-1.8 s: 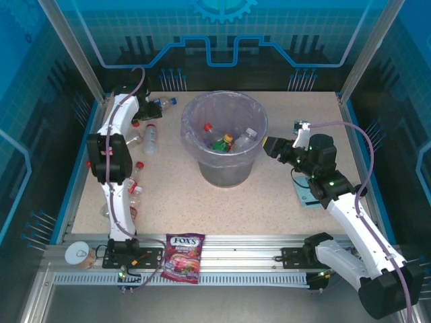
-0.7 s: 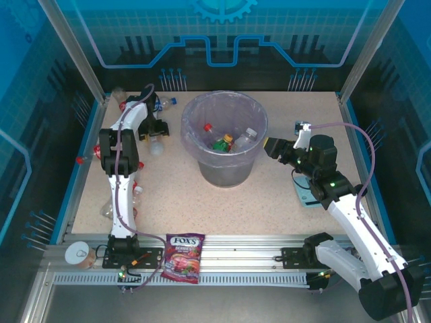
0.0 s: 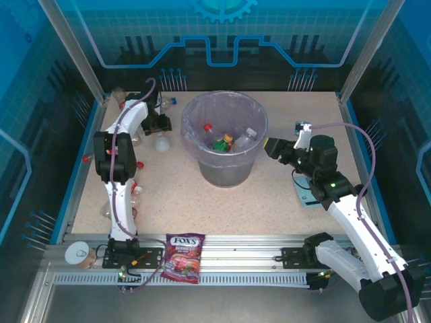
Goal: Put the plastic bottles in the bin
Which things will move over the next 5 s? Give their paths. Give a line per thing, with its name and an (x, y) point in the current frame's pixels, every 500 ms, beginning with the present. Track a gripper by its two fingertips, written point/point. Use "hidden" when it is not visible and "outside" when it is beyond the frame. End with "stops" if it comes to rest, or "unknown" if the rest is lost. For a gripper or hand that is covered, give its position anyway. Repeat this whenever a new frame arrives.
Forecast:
clear water bottle with red cap: (159, 129) (147, 103) (186, 90) (227, 107) (231, 122) (227, 133) (224, 138) (225, 136) stops
robot's left gripper: (155, 134)/(167, 132) (143, 105)/(155, 102) (186, 80)/(199, 82) (229, 112)/(241, 116) (229, 122)/(241, 126) (225, 122)/(246, 128) (177, 100)/(200, 97) (119, 138)/(130, 116) (110, 148)/(111, 126) (111, 158)/(110, 138) (115, 160)/(113, 142)
robot's right gripper: (266, 140)/(277, 141) (265, 137)/(275, 138) (265, 136)/(275, 137) (266, 135)/(276, 137) (264, 136)/(275, 138) (264, 136)/(275, 138) (263, 136)/(274, 138) (259, 134)/(269, 135) (265, 136)/(276, 136) stops

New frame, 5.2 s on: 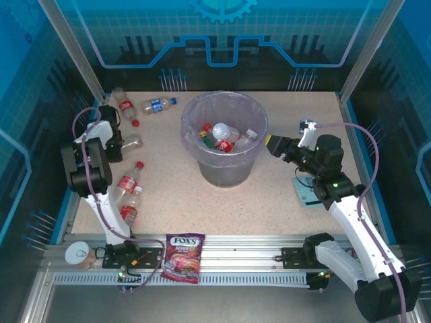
clear water bottle with red cap: (226, 133) (226, 133) (226, 133) (226, 133) (226, 133) (226, 133) (226, 133) (226, 132) (227, 130) (227, 128) (229, 124)
cola bottle with red label: (114, 147) (124, 139) (133, 130) (150, 117) (178, 99) (202, 92) (223, 102) (236, 113) (237, 125) (237, 135) (231, 135)
robot's left gripper: (115, 159)/(114, 144) (118, 160)/(117, 146) (134, 140)/(136, 128) (135, 116)/(143, 105) (168, 91)/(181, 86) (204, 95)/(216, 93) (234, 106)/(246, 109) (235, 119)/(246, 122) (236, 125)/(246, 129) (234, 124)/(250, 130) (227, 115)/(243, 120)
robot's right gripper: (268, 137)/(278, 138) (269, 138)/(279, 140) (271, 139)/(281, 140) (265, 135)/(274, 138) (260, 131)/(269, 134) (258, 130)/(266, 132) stops

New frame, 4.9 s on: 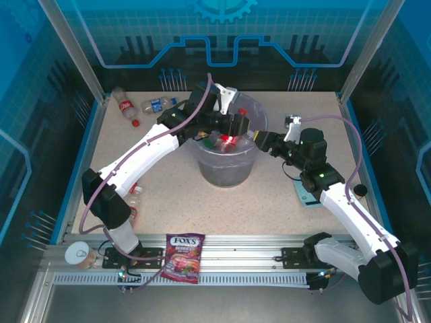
robot's left gripper: (231, 119)/(246, 124) (177, 95)/(195, 93) (135, 106)/(152, 96) (119, 105)/(135, 94) (121, 120)/(136, 109) (122, 123)/(136, 113) (126, 124)/(137, 116) (128, 123)/(139, 115) (122, 116)/(138, 105) (119, 117)/(137, 108) (124, 118)/(136, 111)
robot's right gripper: (256, 133)/(266, 134) (255, 133)/(264, 134) (257, 133)/(266, 134) (257, 137)/(266, 139) (259, 138)/(269, 139) (261, 138)/(271, 140) (262, 138)/(272, 139) (262, 138)/(271, 140) (263, 139)/(273, 139) (262, 138)/(273, 139) (259, 139)/(269, 140)

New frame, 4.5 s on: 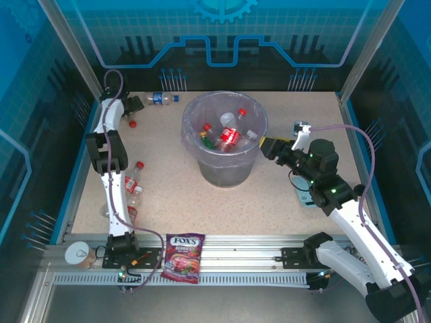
cola bottle with red label: (123, 107) (124, 109) (125, 112) (127, 114) (135, 114) (154, 107) (188, 88) (217, 77) (227, 98) (236, 118) (244, 135)
robot's left gripper: (119, 117)/(137, 108) (124, 118)/(136, 111) (126, 118)/(135, 112) (126, 129)/(136, 123) (140, 136)/(150, 129) (135, 127)/(147, 121) (151, 103)/(163, 101) (212, 101)/(223, 104) (222, 122)/(231, 124) (215, 130)/(234, 136) (225, 112)/(244, 117)

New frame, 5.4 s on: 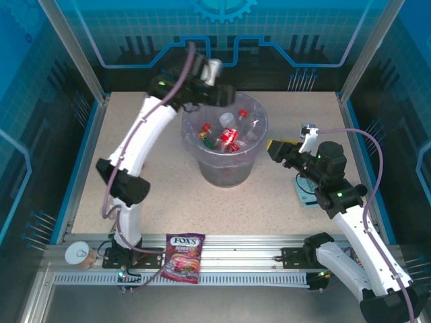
small bottle with blue cap and label: (160, 99) (160, 99) (160, 99) (160, 99) (160, 99) (160, 99) (160, 98) (160, 99) (156, 99) (151, 99) (150, 97)
robot's left gripper: (212, 96)/(232, 98) (145, 86)/(160, 71) (150, 95)/(166, 84) (146, 91)/(164, 85) (147, 109)/(166, 105) (135, 113)/(156, 104) (147, 89)/(166, 82) (150, 96)/(169, 91) (148, 113)/(167, 110) (136, 111)/(155, 102) (132, 105)/(144, 90)

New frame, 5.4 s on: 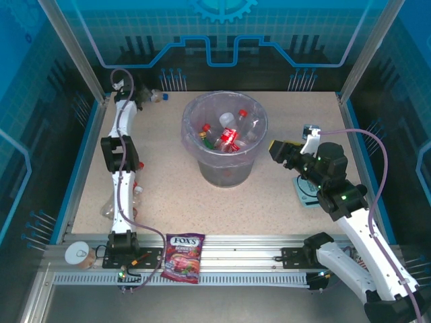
small bottle with blue cap and label: (150, 96) (150, 94) (150, 94) (152, 93) hidden (139, 94) (138, 94) (138, 94) (146, 94) (175, 99) (178, 100)
robot's left gripper: (129, 108)/(144, 95) (121, 126)/(137, 115) (144, 97)/(158, 82) (148, 109)/(159, 94) (145, 110)/(152, 98) (141, 111)/(152, 99) (115, 91)/(125, 75) (121, 102)/(126, 87) (135, 102)/(142, 89) (165, 109)/(175, 101) (165, 88)/(183, 88)
robot's right gripper: (272, 141)/(284, 143) (271, 140)/(283, 141) (268, 139)/(280, 140) (271, 138)/(282, 139) (270, 138)/(281, 139) (270, 137)/(282, 139) (271, 139)/(283, 140) (276, 135)/(288, 137) (275, 135)/(287, 137) (282, 135)/(295, 137) (281, 139)/(292, 141)

